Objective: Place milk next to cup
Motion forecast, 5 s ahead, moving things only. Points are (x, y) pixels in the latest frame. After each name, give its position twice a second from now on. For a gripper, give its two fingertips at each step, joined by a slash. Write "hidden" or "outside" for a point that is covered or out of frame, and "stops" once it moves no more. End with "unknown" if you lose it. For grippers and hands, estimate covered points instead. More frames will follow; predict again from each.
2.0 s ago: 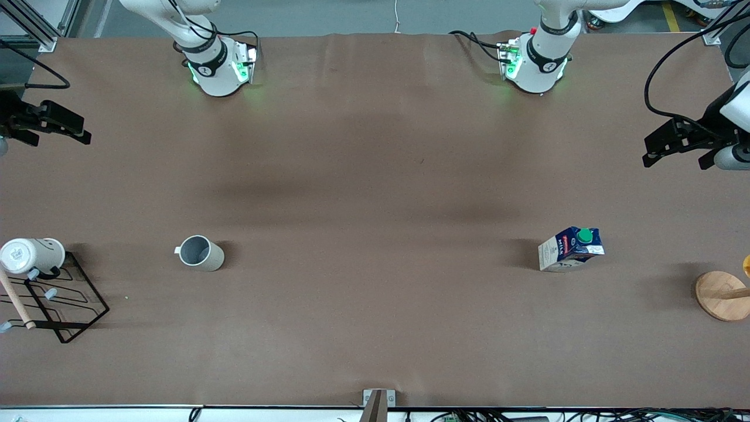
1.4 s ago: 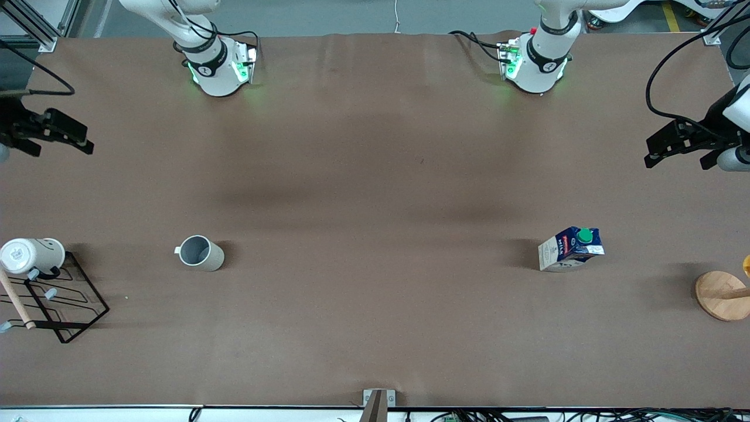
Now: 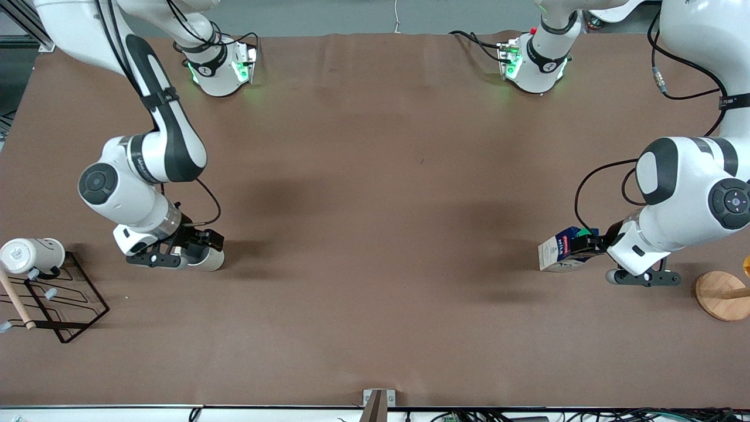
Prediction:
grey cup: (200, 253) (200, 253) (200, 253) (201, 253) (203, 254) (228, 250) (281, 234) (338, 210) (367, 202) stops
blue and white milk carton: (570, 250) (569, 250) (569, 251) (569, 247) (571, 235) (569, 221) (557, 206) (530, 195) (503, 186) (483, 181) (466, 178)
robot's left gripper: (574, 252)/(611, 253) (564, 248)/(599, 249) (568, 248)/(589, 249) (572, 247)/(590, 248) (570, 232)/(590, 233) (573, 212)/(593, 214) (563, 197)/(583, 199) (530, 186)/(550, 187) (500, 175)/(520, 176) (482, 168)/(502, 169) (464, 167)/(484, 168)
robot's right gripper: (187, 246)/(218, 248) (190, 253)/(221, 255) (196, 253)/(226, 256) (205, 253)/(221, 254) (208, 252)/(209, 253) (220, 253)/(221, 253) (293, 230)/(295, 230) (353, 203)/(354, 203) (381, 196)/(382, 197) (377, 202)/(378, 202) (373, 205)/(381, 207)

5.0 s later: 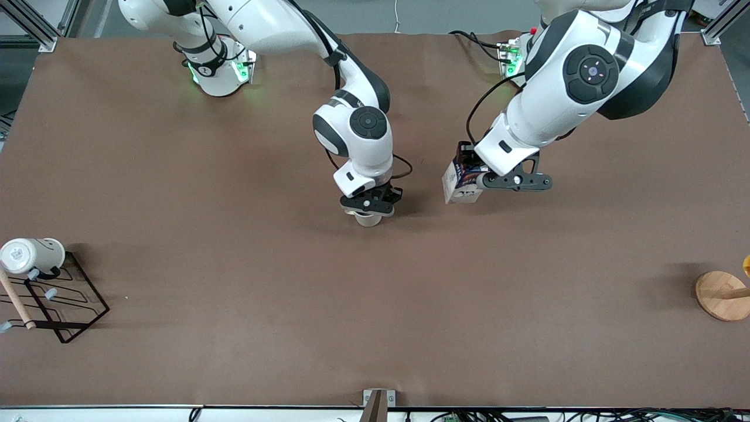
blue and white milk carton: (465, 178) (449, 177) (434, 175) (411, 164) (393, 153) (376, 159) (372, 164) (371, 170) stops
robot's left gripper: (464, 167)/(483, 168) (448, 166)/(467, 167) (433, 164)/(452, 165) (403, 153)/(422, 154) (381, 139)/(400, 140) (365, 143)/(383, 145) (362, 148)/(380, 150) (361, 158)/(378, 160) (362, 162)/(378, 163) (357, 162)/(376, 164) (347, 160)/(380, 163)
robot's right gripper: (373, 205)/(382, 207) (362, 204)/(391, 210) (347, 199)/(379, 205) (252, 200)/(289, 205) (137, 216)/(176, 218) (80, 204)/(121, 205) (45, 155)/(90, 155) (34, 127)/(81, 127) (25, 135)/(74, 136) (27, 139)/(75, 140) (29, 141)/(78, 142)

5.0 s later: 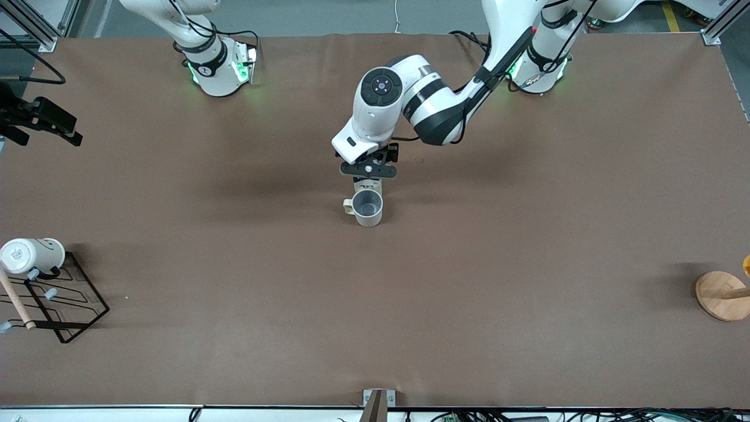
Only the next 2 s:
robot's left gripper: (347, 160)/(380, 163) (382, 190)/(419, 185) (517, 230)/(556, 217) (588, 217)/(634, 210) (635, 154)/(685, 156)

